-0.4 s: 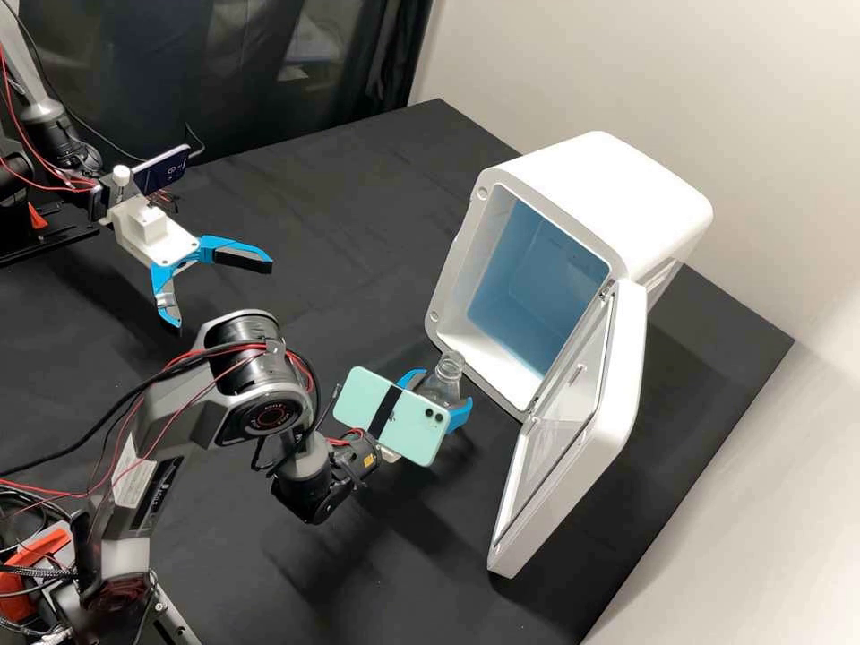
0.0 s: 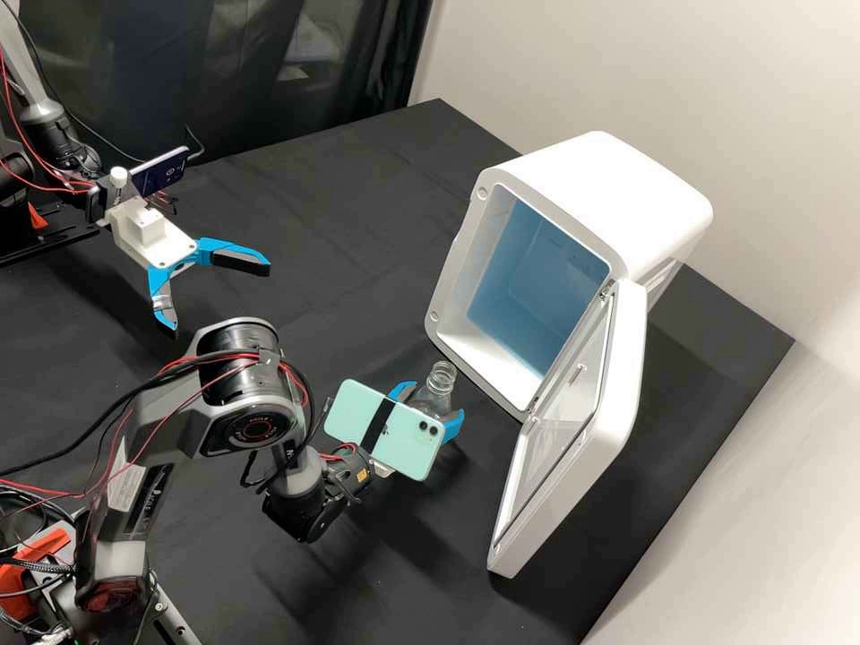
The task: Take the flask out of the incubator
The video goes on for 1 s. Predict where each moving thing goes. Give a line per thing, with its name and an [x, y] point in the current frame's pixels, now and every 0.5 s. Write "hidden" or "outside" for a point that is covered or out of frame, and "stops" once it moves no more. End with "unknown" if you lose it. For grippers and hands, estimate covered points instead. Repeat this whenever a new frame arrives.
clear flask: [430, 400] [407, 407] [395, 398]
robot's right gripper: [437, 432] [405, 436] [397, 431]

